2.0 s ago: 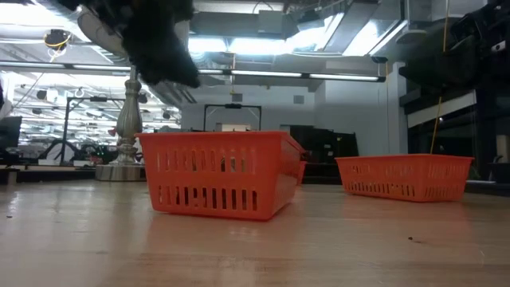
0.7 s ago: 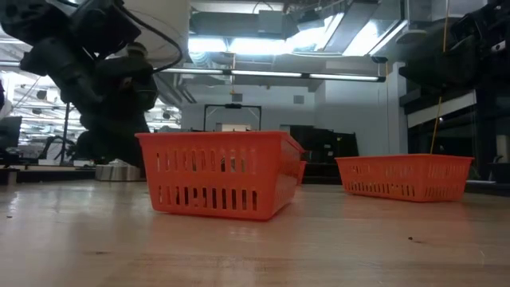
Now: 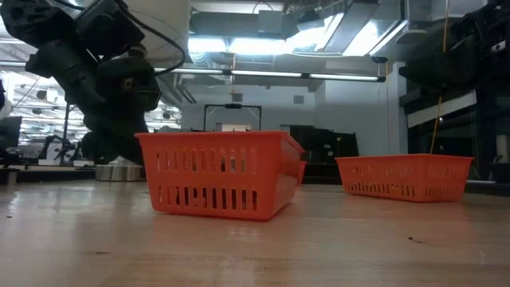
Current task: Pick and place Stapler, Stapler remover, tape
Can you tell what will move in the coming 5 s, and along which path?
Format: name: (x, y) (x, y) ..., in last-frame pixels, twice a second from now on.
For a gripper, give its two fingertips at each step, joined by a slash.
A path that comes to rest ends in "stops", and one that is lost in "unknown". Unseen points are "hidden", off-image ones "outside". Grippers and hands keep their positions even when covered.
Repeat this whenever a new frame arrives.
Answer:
cream stapler: hidden hidden hidden (212, 104) (243, 75) (242, 99) (241, 123) (240, 154) (240, 162) stops
robot's left gripper: (153, 165)/(156, 159) (154, 162)/(154, 161) (167, 148)/(167, 148) (202, 96)/(203, 96) (231, 59)/(231, 59) (250, 85)/(250, 85) (235, 113)/(235, 112) (228, 128)/(227, 119) (194, 138)/(194, 134) (164, 156)/(161, 159) (173, 163)/(168, 169)

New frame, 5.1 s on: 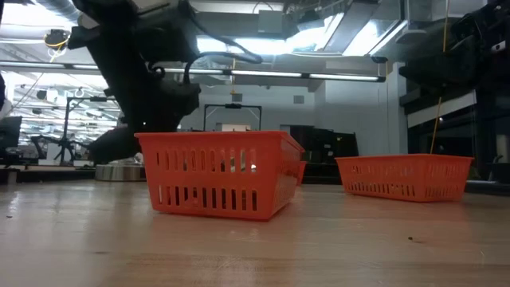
pink stapler: hidden hidden hidden hidden (239, 99) (239, 67) (221, 94) (217, 170) stops
robot's left gripper: (177, 161)/(172, 167) (183, 162)/(179, 167) (181, 167)/(179, 169) (189, 156)/(189, 156) (231, 90)/(231, 90) (222, 71)/(222, 71) (213, 78)/(212, 77) (215, 83)/(210, 75) (206, 125)/(204, 125) (205, 149)/(203, 154) (209, 144)/(207, 150)

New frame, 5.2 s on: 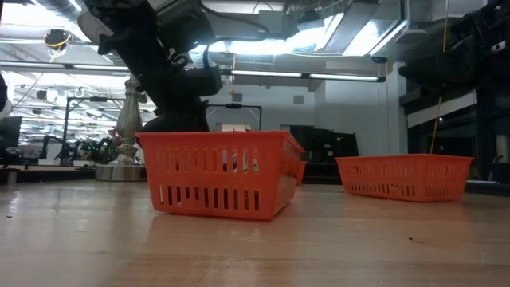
light grey stapler: hidden hidden hidden hidden hidden hidden (268, 88) (255, 89) (240, 119) (228, 163) (228, 163)
robot's left gripper: (210, 145)/(206, 152) (217, 146)/(211, 153) (210, 163)/(204, 172) (224, 163)/(217, 171) (224, 167)/(221, 171) (234, 155)/(234, 155) (255, 90)/(255, 90) (235, 94)/(235, 94) (238, 96)/(237, 95) (242, 93)/(240, 92) (220, 107)/(217, 105)

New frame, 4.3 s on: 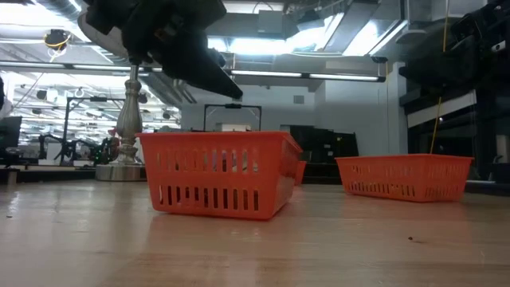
robot's left gripper: (239, 96)/(237, 95) (238, 95)/(236, 92) (213, 76)/(211, 73) (183, 74)/(182, 72) (153, 80)/(152, 78) (144, 95)/(144, 94) (147, 82)/(147, 80) (146, 84)/(146, 83) (143, 100)/(141, 99) (142, 111)/(141, 109) (142, 110)/(141, 109)

